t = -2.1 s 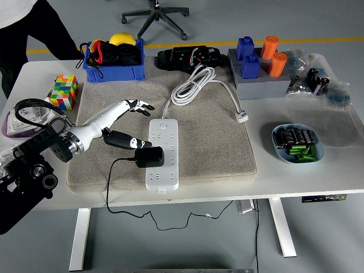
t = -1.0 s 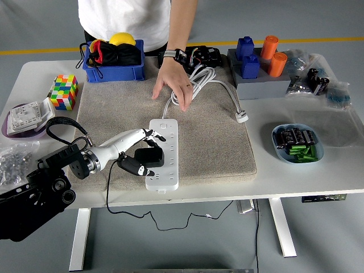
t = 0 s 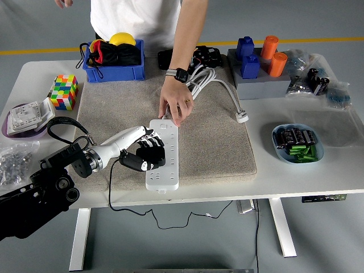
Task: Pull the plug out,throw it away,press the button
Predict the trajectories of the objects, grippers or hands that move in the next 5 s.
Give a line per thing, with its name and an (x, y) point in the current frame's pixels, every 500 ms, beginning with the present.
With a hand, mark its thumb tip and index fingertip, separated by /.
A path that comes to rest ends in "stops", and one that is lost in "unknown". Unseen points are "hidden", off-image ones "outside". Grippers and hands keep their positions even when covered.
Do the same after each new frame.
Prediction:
black power adapter plug: (151, 156) (151, 141) (129, 122) (121, 131) (118, 133) (118, 133) (118, 133) (118, 133) hidden hidden hidden
white and black robot hand: (158, 166)/(164, 146) (159, 149)/(163, 129) (137, 129)/(138, 110) (129, 137)/(130, 118) (130, 135)/(129, 108) (147, 125)/(150, 93) (158, 123)/(164, 106) (161, 124)/(169, 120) (159, 127)/(167, 125) stops
human hand on the left: (69, 6)/(62, 8) (68, 10)/(64, 13) (71, 13)/(65, 16) (72, 16)/(68, 19) (74, 18)/(71, 21) (75, 19)/(72, 22) (76, 20)/(73, 22) (76, 21)/(74, 24) (77, 22)/(75, 25) (77, 24)/(74, 26) (76, 25)/(73, 28)

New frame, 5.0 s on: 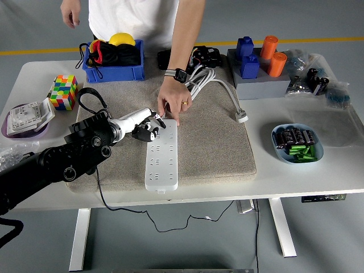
white and black robot hand: (158, 129)/(165, 127) (159, 125)/(167, 123) (152, 105)/(159, 101) (121, 81)/(122, 70) (78, 70)/(61, 48) (76, 73)/(59, 56) (76, 71)/(61, 57) (73, 66)/(59, 54) (74, 64)/(61, 52) (72, 62)/(58, 50) (71, 62)/(58, 49)
human hand on the left: (76, 25)/(73, 28) (76, 26)/(73, 30) (65, 28)/(64, 33) (51, 30)/(50, 35) outside outside outside outside outside outside outside

